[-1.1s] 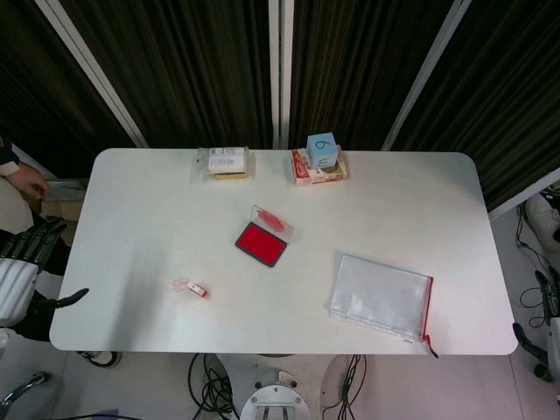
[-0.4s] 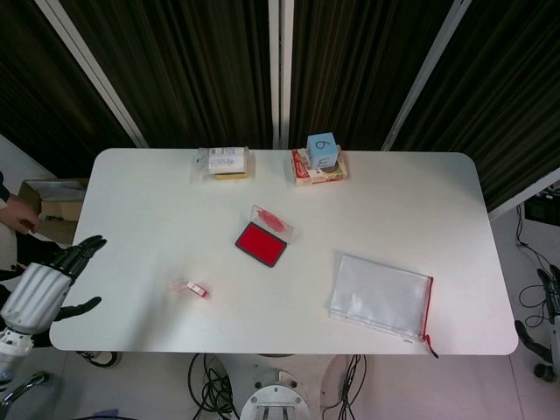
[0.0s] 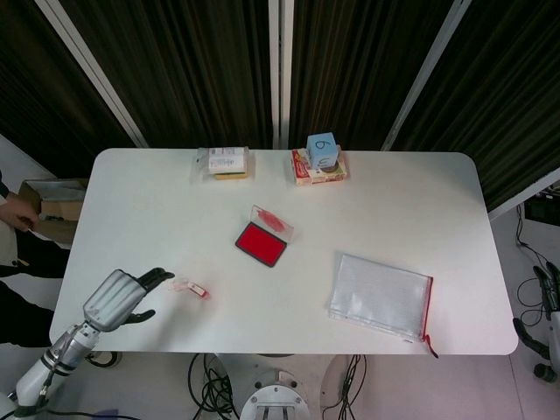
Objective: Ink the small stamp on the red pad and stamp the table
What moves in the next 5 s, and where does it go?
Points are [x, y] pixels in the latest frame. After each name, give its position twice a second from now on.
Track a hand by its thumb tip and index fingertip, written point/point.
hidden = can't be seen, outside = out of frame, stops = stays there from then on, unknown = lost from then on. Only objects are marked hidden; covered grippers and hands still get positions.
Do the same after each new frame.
small red and white stamp: [197, 290] [197, 290] [197, 290] [197, 290] [197, 289] [197, 288] [200, 278] [228, 261] [262, 249] [267, 244] [264, 244]
left robot hand: [154, 312]/[173, 276] [182, 305]/[205, 277] [188, 300]/[203, 281] [192, 296]/[204, 281] [198, 293]/[206, 283] [198, 292]/[205, 282] [202, 283]/[208, 274] [231, 267]/[235, 255] [265, 255]/[270, 243] [271, 250]/[275, 238] [268, 250]/[271, 238]
right robot hand: [515, 319]/[536, 268] [519, 324]/[539, 272] [519, 325]/[538, 273] [519, 324]/[539, 271] [524, 323]/[544, 271] [524, 323]/[544, 272] [520, 322]/[540, 271] [522, 323]/[543, 272] [532, 328]/[551, 282] [538, 331]/[553, 294] [539, 333]/[553, 294]
human hand: [25, 229]/[33, 228] [32, 204]/[39, 205] [30, 205]/[37, 205] [26, 223]/[33, 222] [26, 220]/[32, 220] [26, 210]/[35, 211] [21, 214]/[30, 214] [15, 221]/[22, 220] [9, 250]/[16, 247] [3, 292]/[6, 284] outside

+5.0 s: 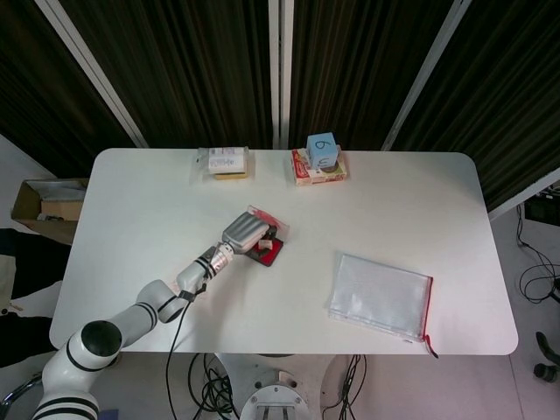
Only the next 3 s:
small red and white stamp: [264, 244] [255, 235] [190, 266] [171, 281] stops
left robot hand: [268, 250]/[271, 238] [258, 241]/[261, 230] [193, 271]/[195, 261] [175, 286]/[175, 276] [175, 289]/[176, 279] [176, 289]/[180, 275] [175, 289]/[184, 269]
right robot hand: [539, 333]/[553, 294] [532, 328]/[552, 292] [520, 323]/[540, 272] [518, 323]/[537, 271] [522, 325]/[542, 273] [525, 325]/[546, 274] [526, 325]/[548, 275]

